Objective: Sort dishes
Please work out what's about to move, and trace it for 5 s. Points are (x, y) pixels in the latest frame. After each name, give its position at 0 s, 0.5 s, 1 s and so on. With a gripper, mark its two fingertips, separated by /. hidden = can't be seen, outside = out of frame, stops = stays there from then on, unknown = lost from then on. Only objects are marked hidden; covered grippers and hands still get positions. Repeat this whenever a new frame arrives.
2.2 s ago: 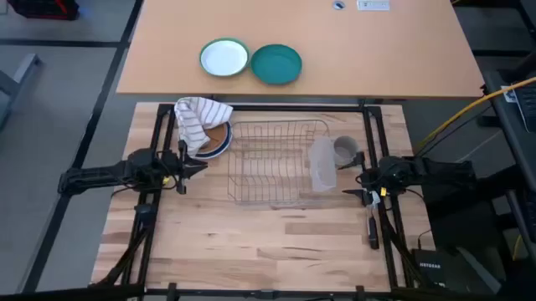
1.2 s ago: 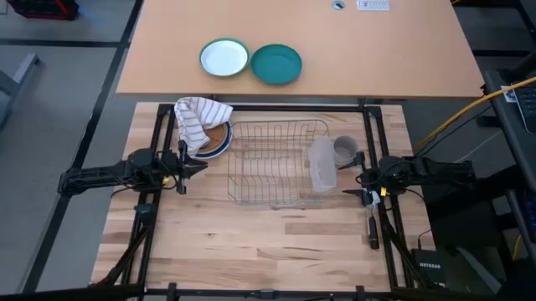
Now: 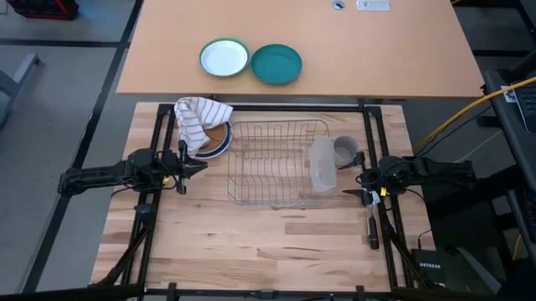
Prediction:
robot's right gripper: (342, 192)/(338, 171) (341, 189)/(337, 168) (336, 160)/(345, 139) (345, 148)/(359, 124) (304, 125)/(323, 102) (239, 116)/(255, 92) (227, 84)/(239, 61) (225, 69)/(240, 52) (226, 93)/(238, 80) (230, 100)/(245, 89) (218, 120)/(227, 102)

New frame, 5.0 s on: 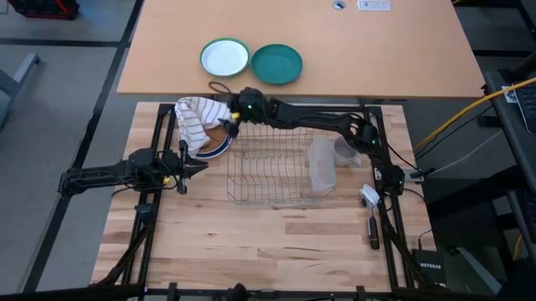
wire dish rack with utensil holder: (280, 161) (280, 161) (276, 160) (283, 162) (286, 162) (286, 162) (286, 162) (286, 162) (288, 153) (291, 131) (293, 124)
robot's right gripper: (218, 120)/(227, 102) (213, 143)/(217, 122) (208, 143)/(213, 122) (222, 140)/(225, 119) (246, 135)/(247, 116) (252, 185)/(249, 171) (268, 213)/(267, 197) (274, 209)/(273, 194) (280, 194)/(281, 183) (283, 163)/(283, 159) (290, 154)/(290, 151)

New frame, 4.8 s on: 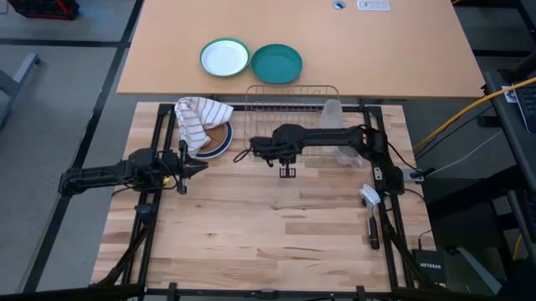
robot's left gripper: (208, 164)/(208, 166) (208, 164)/(208, 166) (208, 164)/(208, 166) (208, 164)/(208, 166) (208, 164)/(208, 166) (208, 164)/(208, 166) (201, 170)/(200, 172) (184, 166)/(182, 167) (187, 165)/(187, 167) (193, 167)/(192, 169) (193, 167)/(192, 169)
robot's right gripper: (289, 153)/(289, 150) (290, 156)/(289, 152) (290, 158)/(289, 148) (285, 148)/(285, 136) (244, 124)/(242, 112) (219, 130)/(218, 119) (206, 145)/(204, 134) (204, 148)/(202, 137) (203, 152)/(201, 141) (202, 145)/(202, 138) (206, 147)/(206, 143)

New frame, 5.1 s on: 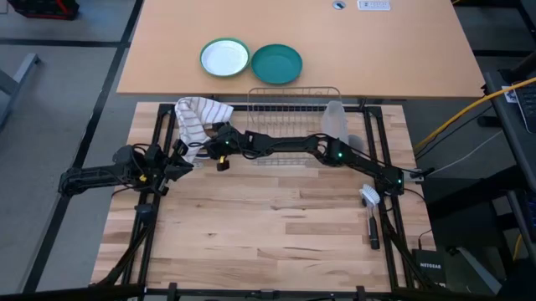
robot's left gripper: (193, 167)/(192, 169) (199, 169)/(198, 171) (205, 153)/(206, 158) (185, 134)/(189, 140) (181, 143)/(185, 145) (185, 147)/(190, 148) (179, 130)/(185, 131) (175, 139)/(180, 138) (181, 141)/(186, 140) (195, 137)/(195, 137) (195, 125)/(195, 125)

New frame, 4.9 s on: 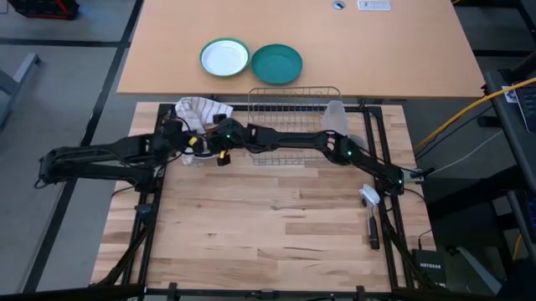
white striped towel: (199, 124) (206, 134) (220, 164) (242, 187) (270, 200) (283, 215) stops
robot's left gripper: (196, 129)/(196, 129) (193, 117)/(193, 117) (198, 135)/(198, 135) (222, 165)/(222, 165) (268, 173)/(268, 173) (287, 195)/(287, 195) (269, 199)/(269, 200) (264, 203)/(262, 214) (237, 194)/(235, 206) (217, 156)/(221, 167) (205, 145)/(209, 152)
robot's right gripper: (206, 138)/(206, 137) (217, 129)/(216, 127) (238, 114)/(237, 112) (255, 97)/(255, 94) (279, 83)/(279, 80) (293, 97)/(293, 95) (289, 101)/(289, 99) (282, 102)/(282, 100) (275, 110)/(274, 107) (275, 122)/(274, 120) (279, 125)/(279, 123)

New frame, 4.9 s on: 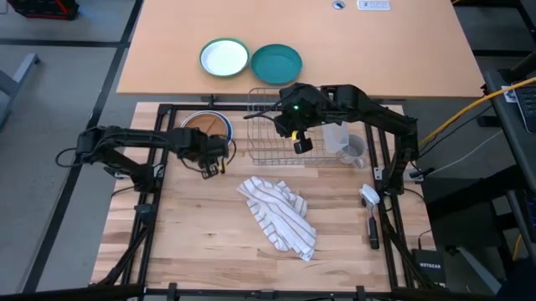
brown wooden divided plate: (205, 133) (205, 133) (204, 133) (198, 127) (196, 126) (205, 150) (211, 150) (217, 150) (223, 150) (228, 154) (228, 156)
robot's left gripper: (205, 149)/(209, 156) (209, 144)/(212, 150) (207, 145)/(210, 150) (208, 147)/(208, 148) (205, 149)/(205, 149) (211, 161)/(211, 161) (216, 171)/(216, 171) (216, 175)/(216, 175) (219, 176)/(219, 176) (221, 181)/(221, 181) (220, 181)/(220, 182)
robot's right gripper: (279, 125)/(279, 123) (279, 125)/(279, 123) (279, 125)/(279, 123) (275, 128)/(274, 126) (273, 131)/(272, 129) (270, 134)/(269, 132) (248, 151)/(247, 150) (241, 159)/(236, 155) (234, 167)/(227, 161) (236, 173)/(229, 168) (236, 173)/(232, 170)

